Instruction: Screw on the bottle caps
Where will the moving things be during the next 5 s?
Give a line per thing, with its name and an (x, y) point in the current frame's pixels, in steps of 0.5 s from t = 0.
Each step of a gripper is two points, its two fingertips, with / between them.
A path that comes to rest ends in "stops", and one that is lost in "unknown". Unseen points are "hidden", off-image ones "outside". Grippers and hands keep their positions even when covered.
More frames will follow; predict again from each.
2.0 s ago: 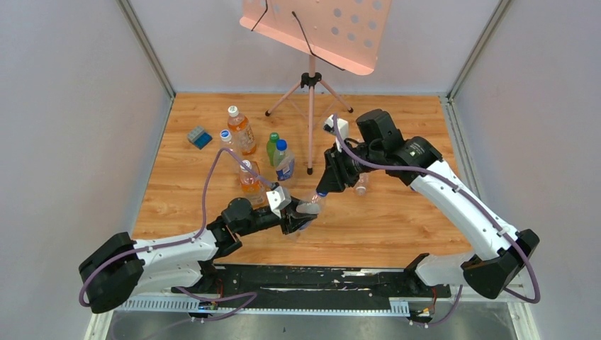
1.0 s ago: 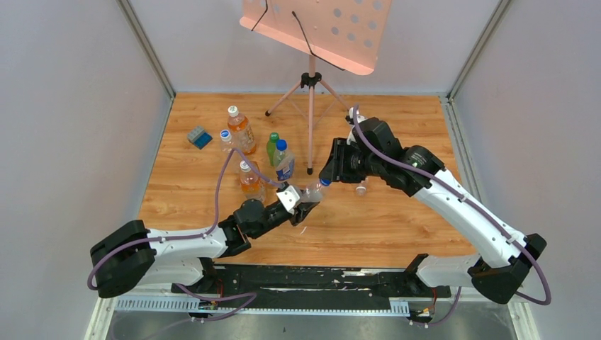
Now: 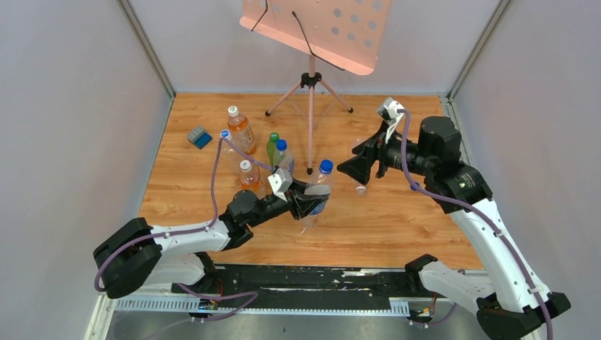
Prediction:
clear bottle with blue label: (316, 195) (320, 201) (320, 200) (320, 194) (317, 189) (306, 186) (310, 218) (311, 220) (310, 216) stops
blue bottle cap: (326, 166) (331, 174) (331, 172) (332, 168) (332, 170) (323, 166) (330, 201) stops
robot's left gripper: (323, 187)/(327, 196) (329, 193)/(332, 203) (329, 193)/(332, 203) (327, 184)/(332, 193) (321, 178)/(329, 186) (312, 182)/(317, 192) (316, 214)/(316, 225) (319, 216)/(317, 227) (318, 207)/(318, 217) (315, 199)/(319, 209) (316, 213)/(317, 223)
robot's right gripper: (339, 165)/(352, 150) (331, 172)/(335, 156) (331, 172)/(331, 164) (328, 164)/(331, 157) (328, 161)/(340, 159) (341, 188)/(356, 161) (340, 210)/(339, 183) (336, 211)/(333, 193) (331, 199)/(332, 189) (322, 192)/(337, 185) (345, 214)/(347, 187)

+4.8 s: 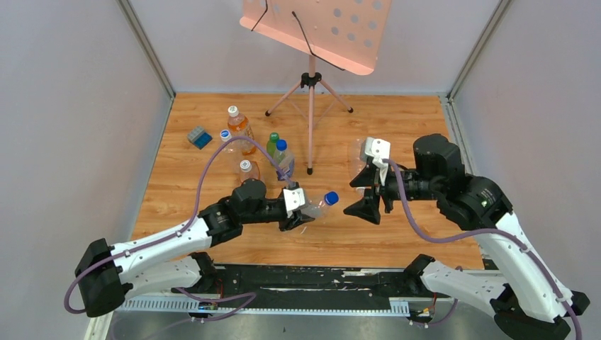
clear bottle with blue label: (310, 211) (314, 219) (316, 220) (313, 204) (310, 192) (314, 197) (321, 212) (320, 216) (320, 215) (318, 205) (318, 195)
blue bottle cap: (332, 198) (337, 209) (339, 209) (336, 193) (334, 180) (337, 185) (345, 204) (345, 209) (346, 208) (343, 197) (343, 186)
robot's left gripper: (312, 209)/(314, 219) (320, 219)/(320, 230) (321, 219)/(320, 230) (314, 198)/(317, 208) (312, 180)/(317, 189) (321, 195)/(323, 205) (326, 213)/(325, 224) (326, 214)/(325, 225) (326, 213)/(325, 223) (324, 200)/(325, 210) (323, 187)/(326, 197)
robot's right gripper: (344, 209)/(349, 184) (342, 223)/(339, 196) (339, 217)/(337, 202) (330, 195)/(336, 189) (319, 180)/(340, 181) (349, 209)/(357, 177) (348, 216)/(349, 188) (345, 216)/(344, 197) (346, 215)/(345, 202) (340, 199)/(344, 191) (334, 178)/(350, 180)

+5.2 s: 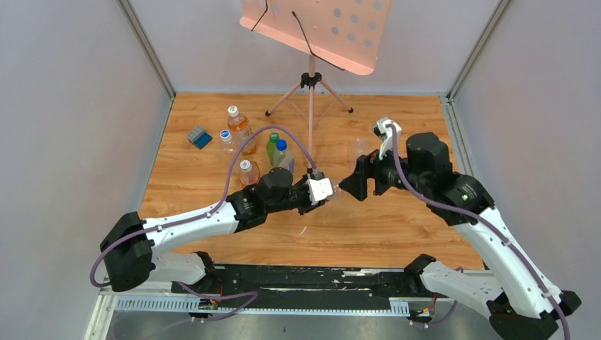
clear bottle with blue label: (320, 193) (325, 205) (324, 209) (322, 199) (320, 192) (320, 203) (323, 216) (323, 215) (324, 209) (325, 197) (328, 195)
blue bottle cap: (345, 185) (348, 197) (348, 201) (346, 191) (345, 183) (344, 195) (347, 212) (349, 211) (353, 205) (350, 183) (350, 177)
robot's left gripper: (325, 189)/(328, 199) (329, 205)/(329, 215) (329, 210)/(329, 220) (324, 194)/(327, 204) (321, 185)/(326, 195) (325, 206)/(325, 216) (328, 215)/(326, 225) (328, 211)/(327, 222) (331, 201)/(333, 212) (331, 190)/(335, 199) (338, 191)/(343, 201)
robot's right gripper: (340, 184)/(358, 172) (352, 209)/(357, 182) (348, 208)/(349, 193) (344, 191)/(349, 184) (341, 182)/(355, 178) (352, 206)/(357, 183) (348, 219)/(348, 200) (346, 213)/(347, 203) (338, 193)/(340, 192) (344, 186)/(359, 173) (340, 183)/(352, 174)

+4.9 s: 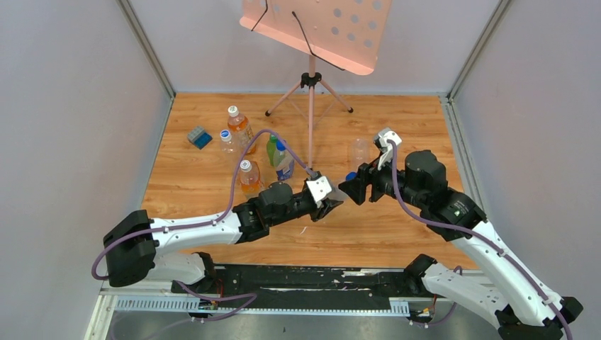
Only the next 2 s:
clear bottle with blue label: (329, 194) (327, 195) (322, 188) (313, 185) (309, 186)
blue bottle cap: (351, 178) (343, 173) (330, 166) (317, 162) (311, 163)
robot's left gripper: (338, 192)/(343, 201) (327, 184)/(340, 206) (279, 167)/(302, 190) (234, 163)/(263, 180) (227, 165)/(256, 181)
robot's right gripper: (340, 184)/(354, 175) (337, 176)/(344, 171) (323, 169)/(330, 163) (308, 173)/(314, 166) (302, 176)/(315, 160)

